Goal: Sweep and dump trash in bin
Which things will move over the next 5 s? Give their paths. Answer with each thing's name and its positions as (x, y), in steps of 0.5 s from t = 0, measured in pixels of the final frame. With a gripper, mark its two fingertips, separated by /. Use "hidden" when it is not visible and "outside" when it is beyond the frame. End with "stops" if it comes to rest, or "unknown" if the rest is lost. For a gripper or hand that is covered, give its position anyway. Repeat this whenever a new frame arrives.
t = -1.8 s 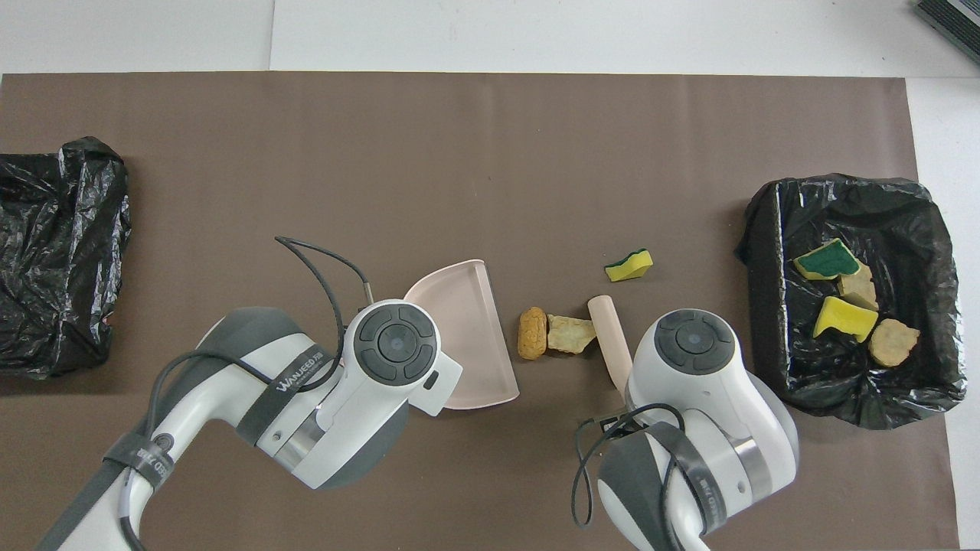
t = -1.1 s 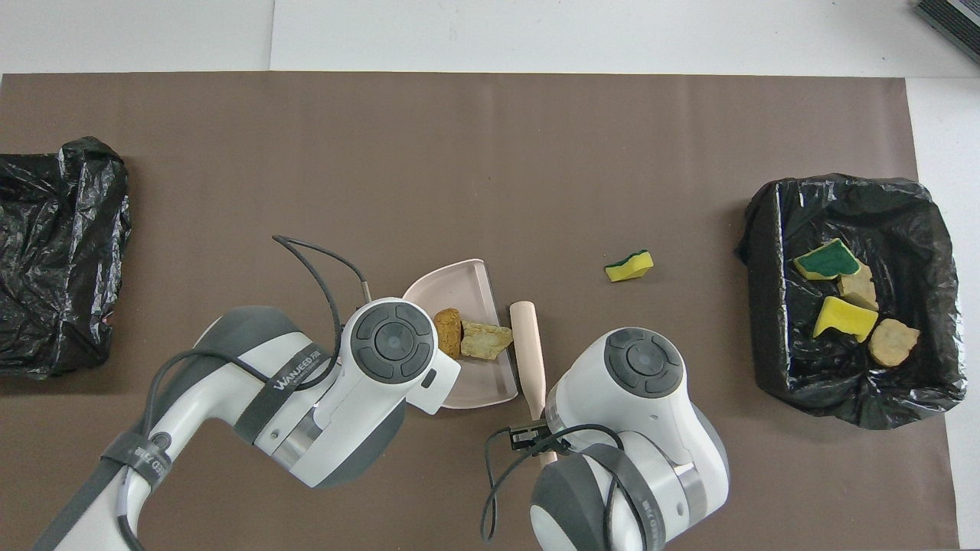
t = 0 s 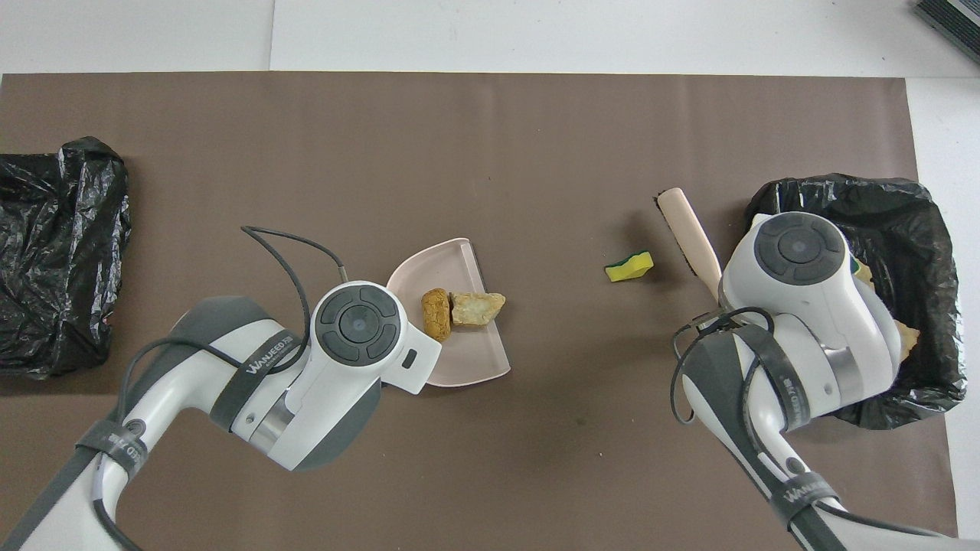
pink dustpan: (420, 315) (424, 309) (425, 310) (424, 312) (421, 315) (369, 295) (272, 278) (142, 264) (40, 230) (16, 225) (8, 241)
beige hand brush: (714, 279) (657, 321) (556, 360) (509, 378) (550, 382) (575, 415) (537, 437) (516, 464) (506, 475) (502, 470) (504, 461)
golden-brown nugget: (435, 312) (436, 306) (417, 307) (407, 309) (409, 309) (361, 288) (268, 274) (140, 262) (26, 233) hidden hidden
pale bread chunk: (478, 308) (478, 297) (458, 304) (447, 309) (450, 311) (410, 287) (319, 275) (192, 264) (74, 231) (25, 225) (3, 227)
yellow-green sponge piece: (628, 265) (602, 280) (514, 313) (467, 333) (470, 334) (429, 319) (338, 308) (213, 297) (99, 263) (41, 258) (12, 260)
robot's left gripper: (368, 350)/(362, 331) (373, 349)/(365, 331) (373, 352)/(365, 333) (371, 353)/(364, 335) (368, 352)/(363, 333) (307, 323)/(304, 302) (104, 303)/(100, 279) outside outside outside outside
robot's right gripper: (737, 317)/(721, 324) (643, 370)/(628, 375) (528, 418)/(513, 419) (530, 423)/(513, 426) (573, 431)/(556, 434) (588, 479)/(569, 479) (527, 512)/(509, 511) (517, 523)/(499, 521) (511, 521)/(494, 521) (510, 510)/(493, 509) (514, 504)/(498, 503)

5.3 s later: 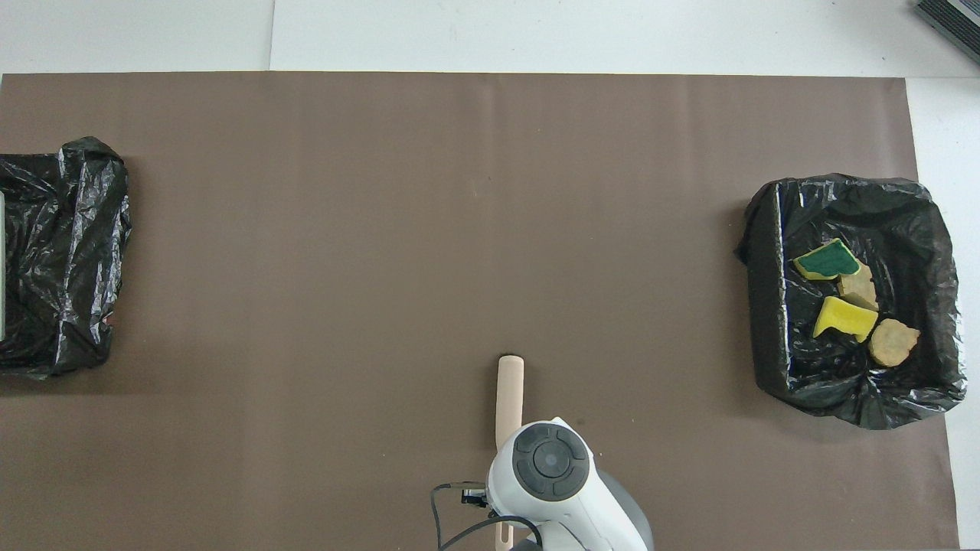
pink dustpan: (0, 266) (0, 253) hidden hidden hidden (225, 193) (334, 210) (416, 218) (480, 215) stops
golden-brown nugget: hidden hidden (2, 283) (19, 296) (46, 300) stops
robot's left gripper: outside outside outside outside outside (204, 250)/(189, 234) (370, 274)/(351, 266) (449, 260)/(429, 258) (491, 247)/(472, 247) (500, 248)/(470, 249) (483, 235)/(423, 239)
robot's right gripper: (515, 503)/(497, 502) (533, 490)/(474, 489) (581, 424)/(521, 421) (651, 373)/(586, 371) (750, 314)/(675, 310) (847, 287)/(762, 277) (967, 274)/(875, 265) (975, 277)/(883, 267) outside/(901, 270) outside/(894, 283) outside/(895, 286)

